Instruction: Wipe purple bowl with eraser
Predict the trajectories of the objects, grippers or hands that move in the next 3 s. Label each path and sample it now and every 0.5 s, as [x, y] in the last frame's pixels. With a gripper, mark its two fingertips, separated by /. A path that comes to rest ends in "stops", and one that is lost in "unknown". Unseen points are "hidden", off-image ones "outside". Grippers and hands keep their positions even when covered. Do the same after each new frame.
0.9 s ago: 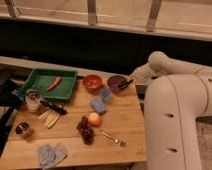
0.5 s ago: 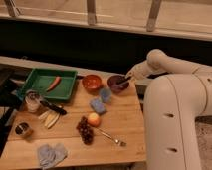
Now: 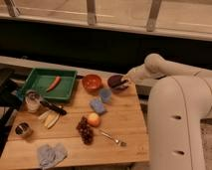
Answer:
black eraser: [119, 83] [126, 82] [126, 83] [126, 83] [124, 83] [121, 81] [118, 80]
robot's right gripper: [126, 82]/[127, 83] [132, 80]/[133, 81] [128, 75]/[129, 76] [127, 81]/[127, 82] [134, 81]/[134, 82] [126, 76]/[126, 77] [127, 78]/[127, 79]

